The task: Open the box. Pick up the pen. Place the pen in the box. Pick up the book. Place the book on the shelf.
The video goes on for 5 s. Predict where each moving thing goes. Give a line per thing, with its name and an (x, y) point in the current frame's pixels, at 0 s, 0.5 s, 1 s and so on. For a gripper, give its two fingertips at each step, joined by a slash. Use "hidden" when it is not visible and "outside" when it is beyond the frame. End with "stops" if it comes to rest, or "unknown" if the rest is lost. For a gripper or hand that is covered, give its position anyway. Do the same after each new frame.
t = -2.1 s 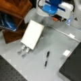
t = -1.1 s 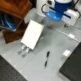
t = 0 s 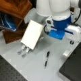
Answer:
gripper: (59, 39)/(71, 43) (58, 45)/(69, 49) (57, 49)/(67, 50) (58, 51)/(68, 52) (62, 52)/(71, 52) (63, 55)/(72, 54) (65, 56)/(74, 55) (66, 57)/(74, 55) (66, 57)/(74, 55) (65, 57)/(74, 55) (65, 56)/(73, 55)

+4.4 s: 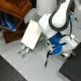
black box lid with white handle: (75, 65) (75, 65) (75, 65) (75, 65) (75, 65) (75, 64) (75, 64) (75, 63) (76, 63) (77, 63) (79, 64)
gripper: (65, 57)/(74, 55) (65, 56)/(73, 55) (64, 56)/(73, 54) (64, 56)/(72, 54) (66, 55)/(70, 54) (69, 55)/(70, 55) (69, 54)/(70, 54) (71, 51)/(72, 51) (73, 50)/(74, 49) (79, 48)/(80, 48) outside

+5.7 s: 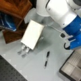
gripper: outside outside outside outside outside outside outside outside outside (70, 43)/outside (58, 40)/(72, 43)

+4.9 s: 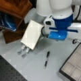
gripper: (59, 40)/(73, 43) (52, 41)/(65, 45) (47, 43)/(60, 46) (42, 48)/(55, 48) (40, 53)/(52, 51) (40, 57)/(52, 55) (40, 60)/(51, 57) (41, 59)/(52, 57) (43, 59)/(53, 57) (43, 59)/(53, 57) (43, 60)/(52, 58)

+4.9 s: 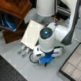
black pen: (47, 60) (47, 60) (47, 60) (49, 56) (50, 51) (55, 48) (61, 48) (68, 49) (77, 55) (80, 63) (80, 67)
gripper: (43, 60)/(53, 58) (45, 60)/(49, 59) (46, 59)/(48, 59) (47, 56)/(48, 56) (48, 50)/(50, 50) (54, 47)/(56, 47) (60, 47)/(62, 48) (67, 49)/(69, 49) (77, 54)/(79, 55) outside outside

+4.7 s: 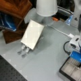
black pen: (80, 66) (80, 68) (80, 69) stops
gripper: outside outside outside (80, 59)/outside (78, 55)/outside (69, 46)/outside (61, 41)/(73, 46) (51, 36)/(63, 40) (45, 33)/(57, 37) (41, 30)/(51, 34) (39, 28)/(48, 32)

